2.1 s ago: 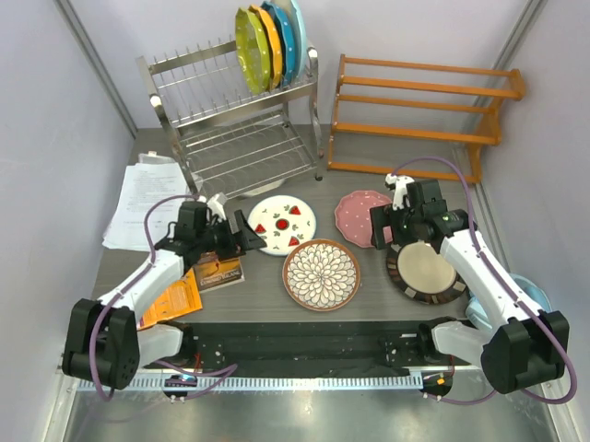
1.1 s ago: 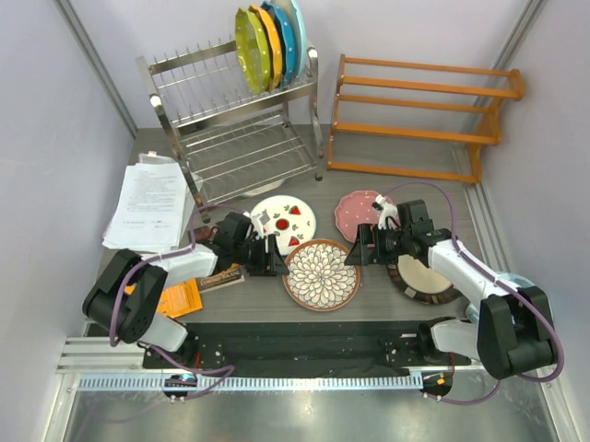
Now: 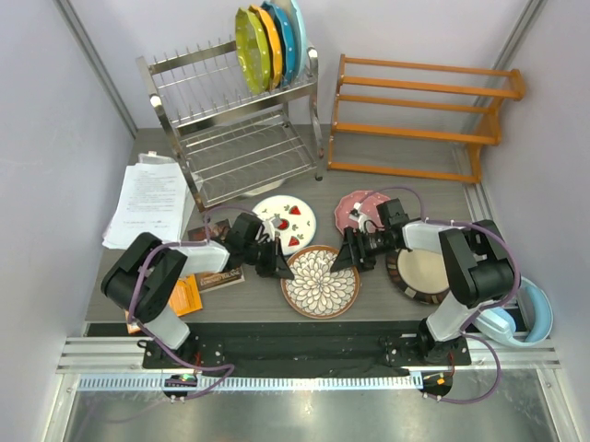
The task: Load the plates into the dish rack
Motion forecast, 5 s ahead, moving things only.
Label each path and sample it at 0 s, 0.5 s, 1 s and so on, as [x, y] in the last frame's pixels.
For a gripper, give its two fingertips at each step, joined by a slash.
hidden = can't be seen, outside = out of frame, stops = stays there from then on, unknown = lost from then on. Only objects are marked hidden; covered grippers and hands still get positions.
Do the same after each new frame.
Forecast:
brown-rimmed floral plate: [320, 282] [317, 280] [319, 270] [326, 224] [310, 154] [275, 95] [250, 53] [239, 35] [238, 42] [235, 47] [234, 48]
robot's left gripper: [293, 277]/[293, 276] [291, 274]/[291, 274] [272, 252]/[290, 255] [237, 221]/[265, 235] [187, 178]/[224, 193] [130, 149]/[176, 156] [109, 169]/[156, 166] [117, 189]/[161, 181] [127, 199]/[168, 193] [133, 201]/[173, 195] [148, 164]/[181, 165]
robot's right gripper: [331, 270]/[343, 273] [338, 275]/[339, 275] [339, 264]/[340, 264] [348, 218]/[349, 218] [350, 139]/[352, 138] [315, 77]/[318, 76] [269, 48]/[272, 47] [267, 52]/[271, 52] [264, 61]/[267, 61] [260, 65]/[263, 65] [260, 66]/[263, 66]

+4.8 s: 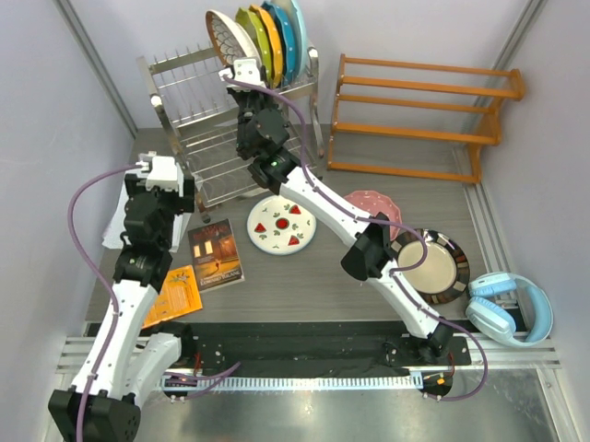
brown-rimmed floral plate: [234, 48] [233, 50] [233, 50] [233, 50] [236, 48] [247, 46] [250, 48] [246, 52] [251, 49] [251, 48] [255, 51]
metal dish rack: [237, 127] [237, 127] [237, 127] [237, 127] [239, 129] [246, 131] stops
dark paperback book: [216, 255] [216, 255] [216, 255] [216, 255] [216, 255] [222, 262] [225, 266] stops
robot's left gripper: [146, 181]/[183, 182] [132, 115]/[159, 113] [133, 153]/[169, 147] [173, 155]/[186, 153] [186, 155]/[191, 155] [203, 164]/[208, 164] [212, 166]/[225, 166] [209, 164]/[229, 164] stops
robot's right gripper: [260, 65]/[263, 65] [261, 66]/[263, 65] [261, 66]/[264, 66] [261, 66]/[264, 66] [263, 65]/[265, 64] [274, 61]/[276, 61] [279, 58]/[281, 58] [273, 61]/[275, 60] [278, 60]/[279, 59] [273, 61]/[275, 61] [262, 61]/[279, 59]

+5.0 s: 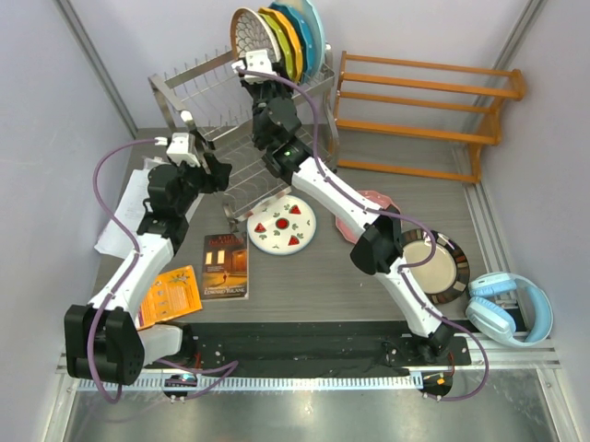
white watermelon plate: [281, 225] [281, 225] [281, 225] [281, 225] [281, 225] [284, 230] [302, 259] [309, 267] stops
robot's left gripper: [209, 163]/[230, 164] [201, 161]/[231, 162] [187, 193]/[220, 205] [213, 239]/[217, 242] [197, 235]/[227, 249] [209, 238]/[237, 247] [226, 255]/[248, 258] [248, 261]/[268, 265] [259, 267]/[278, 266] [272, 265]/[282, 264] [280, 263]/[280, 263]
robot's right gripper: [262, 61]/[279, 59] [265, 50]/[287, 45] [318, 160]/[349, 142] [304, 234]/[307, 229] [292, 242]/[293, 239] [301, 251]/[302, 249] [311, 287]/[311, 284] [315, 281]/[321, 271] [334, 258]/[342, 257] [335, 264]/[344, 263] [341, 258]/[349, 258]

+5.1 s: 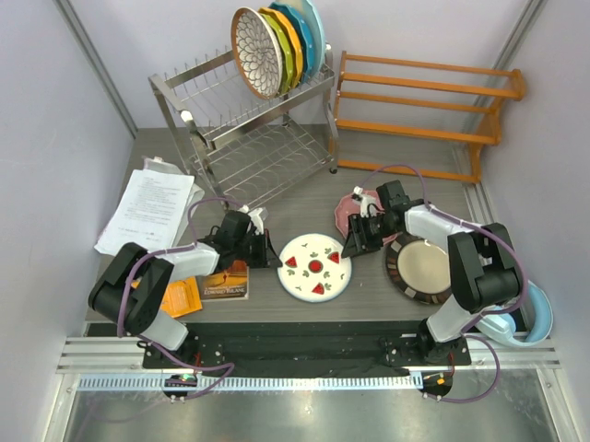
white watermelon plate: [314, 268] [306, 279] [306, 279] [304, 277] [306, 268] [314, 235] [318, 140] [309, 69] [293, 58] [277, 47] [261, 44]
robot's left gripper: [280, 263]/[280, 263] [273, 266]/[273, 266] [275, 264]/[275, 264] [274, 263]/[274, 263] [267, 260]/[274, 260] [241, 224]/[260, 239] [196, 207]/[227, 225] [204, 210]/[235, 231] [206, 216]/[236, 237] [207, 221]/[237, 241] [210, 222]/[239, 242]
robot's right gripper: [343, 256]/[351, 255] [346, 261]/[354, 261] [332, 271]/[339, 271] [325, 266]/[331, 268] [324, 264]/[325, 264] [339, 229]/[341, 228] [354, 130]/[356, 128] [335, 62]/[339, 61] [306, 51]/[310, 50] [299, 55]/[302, 54] [284, 65]/[287, 64]

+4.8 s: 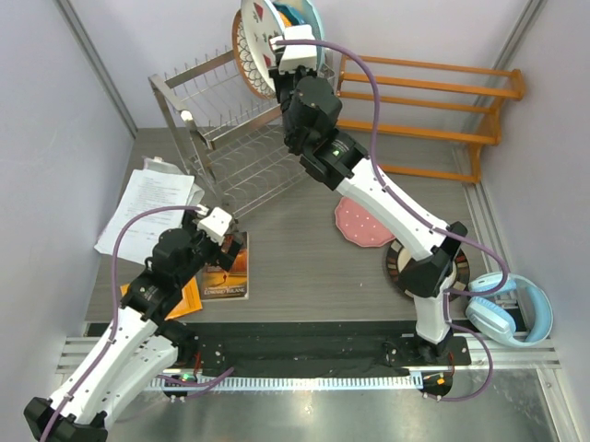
white watermelon plate: [266, 41] [253, 51] [245, 55] [239, 58] [246, 57] stops
pink polka-dot plate: [368, 218] [368, 218] [368, 218] [368, 218] [368, 218] [368, 218] [368, 218] [368, 218] [337, 240] [321, 252] [320, 253]
robot's left gripper: [209, 221]/[239, 241] [210, 224]/[240, 243] [209, 226]/[239, 244] [210, 224]/[240, 241] [208, 221]/[239, 238] [210, 214]/[241, 231] [242, 239]/[266, 255] [245, 254]/[269, 265] [244, 261]/[270, 264] [249, 265]/[271, 262] [271, 270]/[289, 265]
robot's right gripper: [290, 60]/[294, 60] [277, 72]/[280, 72] [264, 73]/[268, 72] [255, 74]/[262, 72] [245, 74]/[266, 68] [329, 130]/[359, 119] [360, 212]/[360, 212] [346, 232]/[346, 232] [318, 249]/[318, 249] [309, 254]/[316, 246] [350, 248]/[359, 245]

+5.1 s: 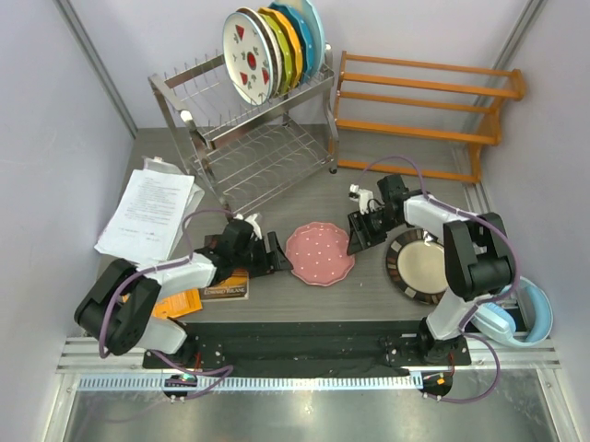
pink polka-dot plate: [320, 253] [321, 253] [322, 252] [323, 249] [323, 248] [331, 234] [335, 179] [303, 126] [274, 69] [246, 53] [247, 51]
robot's left gripper: [274, 270]/[291, 265] [289, 257]/[298, 253] [292, 257]/[292, 257] [293, 256]/[294, 256] [291, 257]/[296, 255] [281, 241]/[304, 253] [260, 183]/[284, 214] [185, 145]/[227, 164] [122, 161]/[164, 150] [131, 178]/[170, 166] [140, 185]/[178, 174]
robot's right gripper: [348, 253]/[357, 250] [349, 249]/[356, 248] [345, 248]/[351, 250] [340, 245]/[345, 248] [339, 244]/[341, 245] [350, 230]/[353, 229] [354, 170]/[359, 166] [338, 124]/[345, 119] [297, 75]/[307, 70] [270, 65]/[281, 60] [264, 68]/[273, 65]

